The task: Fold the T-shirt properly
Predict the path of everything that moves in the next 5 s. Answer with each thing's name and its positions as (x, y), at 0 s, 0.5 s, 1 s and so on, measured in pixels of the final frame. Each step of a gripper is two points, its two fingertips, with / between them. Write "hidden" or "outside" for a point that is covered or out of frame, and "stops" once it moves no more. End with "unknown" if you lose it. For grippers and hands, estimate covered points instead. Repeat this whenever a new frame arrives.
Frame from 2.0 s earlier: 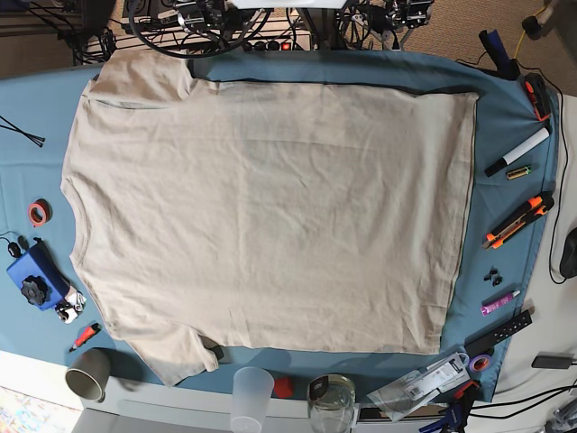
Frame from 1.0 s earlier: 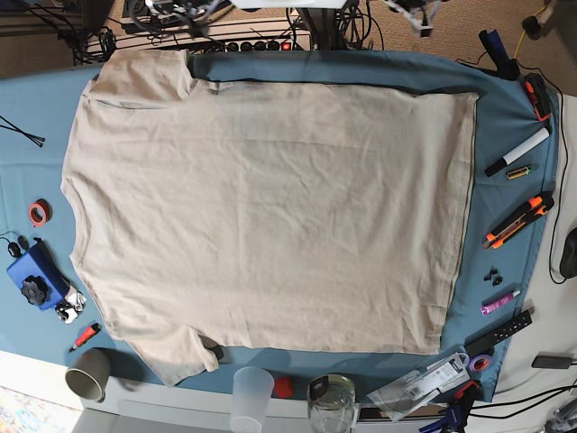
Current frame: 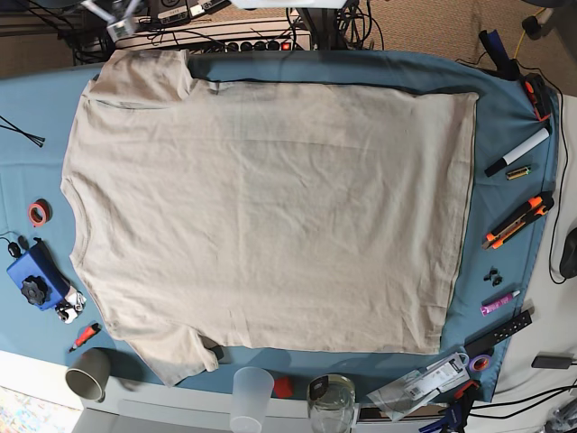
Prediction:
robot's left gripper: outside outside outside outside outside outside outside outside outside (458, 13)/(457, 13) (458, 15)/(457, 15)
robot's right gripper: outside (88, 31)/(88, 31) (80, 35)/(58, 41) (80, 59)/(60, 62) (94, 62)/(76, 64) (121, 55)/(103, 60) (116, 58)/(98, 62) (117, 60)/(117, 60) (131, 80)/(131, 80) (136, 55)/(136, 55) (151, 35)/(136, 39)

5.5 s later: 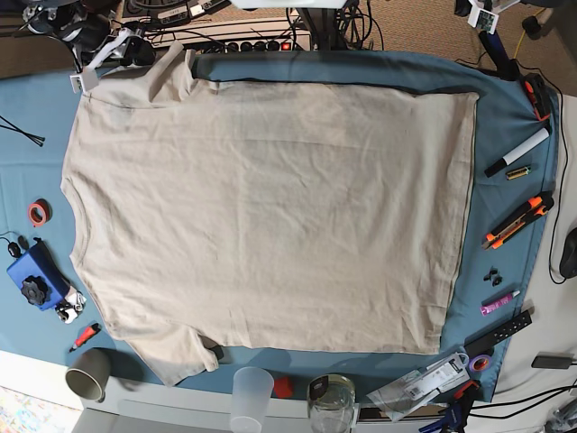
robot's left gripper: (458, 15)/(457, 15) (458, 15)/(457, 15) (456, 17)/(456, 17) (454, 64)/(453, 63) (494, 120)/(472, 120) (472, 111)/(453, 114) (464, 110)/(447, 114) (443, 107)/(443, 107) (475, 113)/(474, 113) (502, 117)/(477, 123) (482, 111)/(461, 117)
robot's right gripper: (155, 53)/(141, 54) (158, 64)/(157, 64) (127, 60)/(126, 60) (124, 61)/(123, 61) (124, 61)/(123, 61) (122, 59)/(121, 60) (122, 59)/(121, 59) (121, 63)/(120, 63) (95, 75)/(94, 75) stops

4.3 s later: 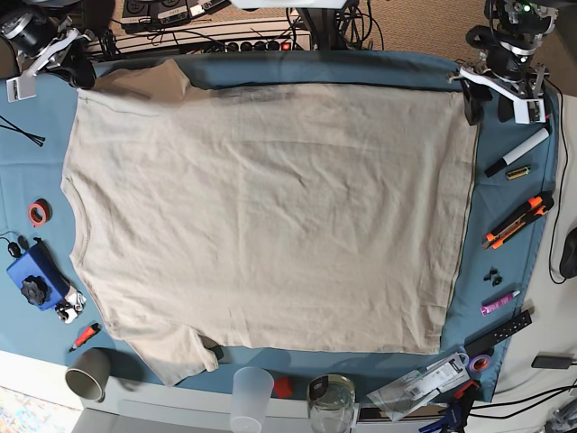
beige T-shirt: (262, 215) (262, 215) (261, 215) (267, 208) (271, 196) (271, 191) (271, 190) (271, 192) (270, 199) (269, 212) (269, 223)
robot's left gripper: (501, 122)/(473, 125) (489, 110)/(466, 117) (447, 116)/(436, 118) (462, 101)/(460, 102) (473, 84)/(471, 85) (473, 76)/(470, 76) (478, 87)/(476, 87) (478, 90)/(476, 91) (466, 111)/(463, 111) (473, 140)/(470, 141) (475, 167)/(472, 168)
robot's right gripper: (95, 75)/(94, 75) (95, 74)/(94, 74) (96, 73)/(95, 73) (95, 75)/(94, 75) (76, 60)/(75, 60) (69, 61)/(68, 61) (79, 72)/(78, 72) (89, 78)/(88, 79) (92, 98)/(91, 98) (87, 119)/(86, 119) (90, 153)/(89, 153)

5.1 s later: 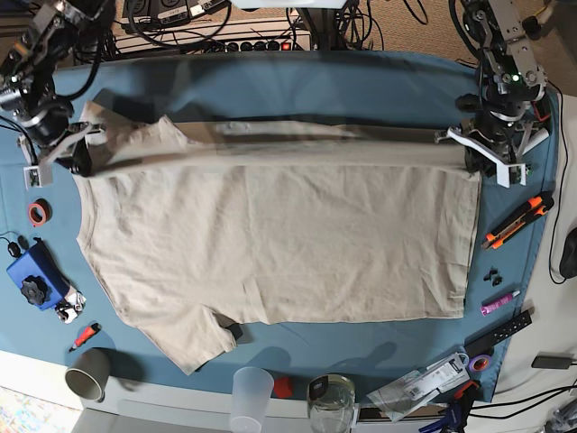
beige T-shirt: (269, 225) (268, 231) (268, 237) (267, 239) stops
robot's left gripper: (476, 173)/(474, 173) (466, 193)/(463, 193) (464, 218)/(462, 218) (464, 222)/(461, 222) (464, 222)/(462, 223) (473, 231)/(456, 232) (480, 225)/(457, 225) (475, 200)/(453, 201) (475, 179)/(455, 180) (479, 206)/(458, 206) (480, 205)/(459, 205)
robot's right gripper: (90, 162)/(89, 162) (91, 184)/(90, 184) (80, 204)/(79, 204) (94, 213)/(93, 213) (95, 229)/(94, 229) (97, 230)/(90, 229) (89, 248)/(81, 247) (56, 241)/(47, 239) (29, 206)/(21, 202) stops

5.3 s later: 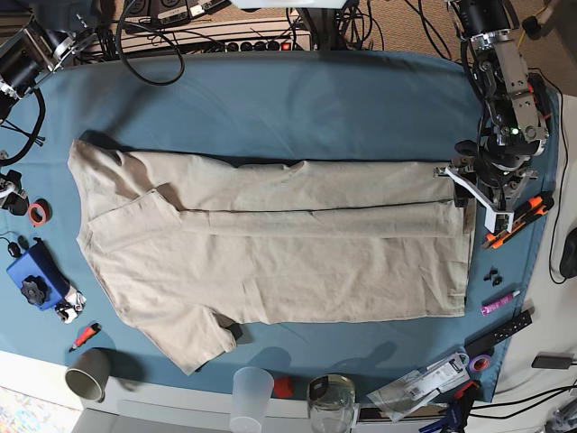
robot's left gripper: (478, 207)/(457, 207) (466, 216)/(444, 214) (450, 213)/(429, 209) (456, 206)/(433, 200) (485, 191)/(462, 185) (485, 191)/(462, 185) (484, 191)/(461, 185) (484, 191)/(461, 185) (484, 196)/(461, 191) (496, 196)/(474, 193) (487, 199)/(466, 198)
robot's right gripper: (29, 203)/(21, 200) (57, 217)/(49, 215) (88, 198)/(80, 195) (87, 164)/(80, 160) (79, 165)/(70, 162) (69, 163)/(61, 160) (77, 152)/(63, 148) (85, 157)/(73, 151) (101, 151)/(91, 147) stops

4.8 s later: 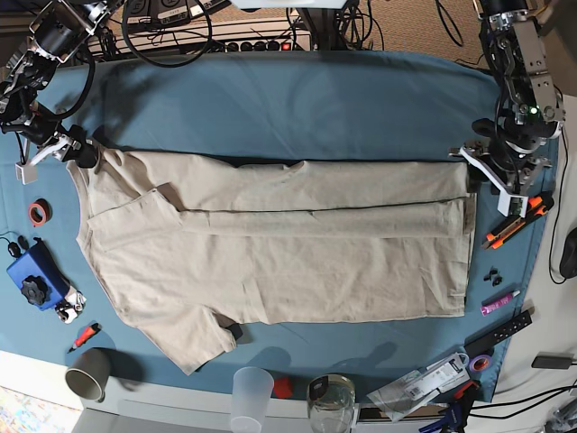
beige T-shirt: (265, 243) (265, 243) (265, 243) (259, 238) (258, 219) (258, 196) (258, 182) stops
robot's left gripper: (490, 195)/(469, 194) (474, 193)/(455, 192) (461, 194)/(459, 194) (462, 197)/(461, 197) (464, 163)/(463, 163) (479, 130)/(477, 130) (475, 117)/(474, 116) (483, 128)/(468, 125) (488, 152)/(472, 146) (487, 145)/(471, 140) (487, 146)/(471, 140)
robot's right gripper: (101, 151)/(91, 147) (101, 151)/(91, 147) (99, 149)/(93, 147) (78, 150)/(77, 149) (75, 149)/(74, 149) (55, 137)/(53, 137) (60, 106)/(58, 106) (56, 122)/(48, 121) (20, 179)/(10, 177) (56, 253)/(43, 252) (100, 249)/(88, 247)

